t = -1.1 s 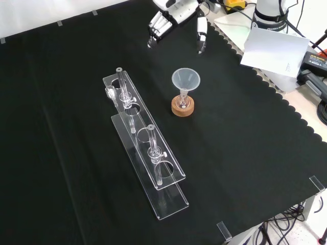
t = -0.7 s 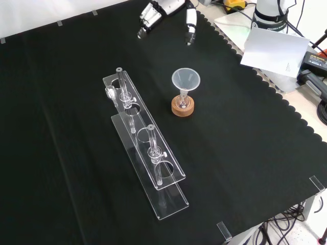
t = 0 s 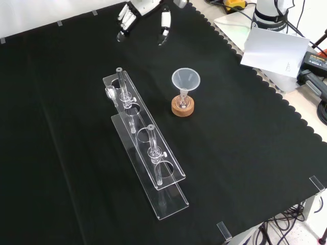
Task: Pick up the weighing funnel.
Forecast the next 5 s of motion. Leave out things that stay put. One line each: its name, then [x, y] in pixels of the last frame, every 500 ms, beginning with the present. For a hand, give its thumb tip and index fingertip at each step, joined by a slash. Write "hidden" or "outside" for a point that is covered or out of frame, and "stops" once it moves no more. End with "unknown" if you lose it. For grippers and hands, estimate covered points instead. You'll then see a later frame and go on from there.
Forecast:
white and black five-fingered robot hand: [160, 44]/[119, 40] [143, 57]/[103, 56] [134, 73]/[97, 74] [132, 85]/[97, 87] [128, 91]/[95, 93] [126, 92]/[94, 95] [124, 92]/[97, 95] [122, 92]/[100, 94] [122, 92]/[100, 94] stops

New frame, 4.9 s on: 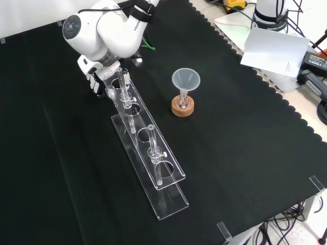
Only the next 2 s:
small clear glass weighing funnel: [112, 95] [114, 95] [114, 92] [110, 79] [113, 61]
white and black five-fingered robot hand: [122, 94]/[102, 96] [122, 94]/[104, 95] [121, 91]/[104, 91] [119, 78]/[101, 77] [124, 62]/[103, 59]

